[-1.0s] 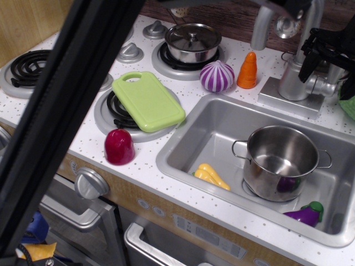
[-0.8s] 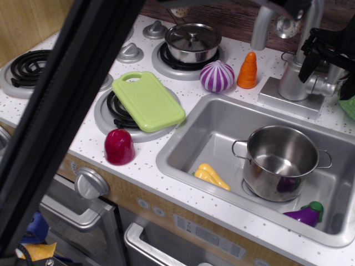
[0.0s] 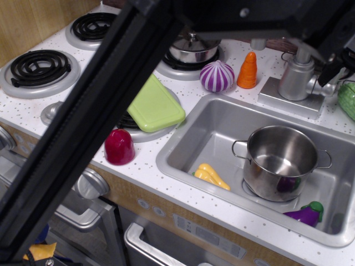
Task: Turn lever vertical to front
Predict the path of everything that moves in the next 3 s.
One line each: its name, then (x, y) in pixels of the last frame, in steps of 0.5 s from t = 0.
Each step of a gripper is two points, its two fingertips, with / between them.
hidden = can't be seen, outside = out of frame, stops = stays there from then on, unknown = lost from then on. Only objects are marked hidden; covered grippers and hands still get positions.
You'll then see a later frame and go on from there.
black robot gripper: (321, 85)/(353, 81) (326, 71)/(351, 72) (329, 70)/(349, 73) (328, 71)/(348, 75) (325, 78)/(345, 83) (319, 94)/(340, 98) (313, 110)/(334, 114)

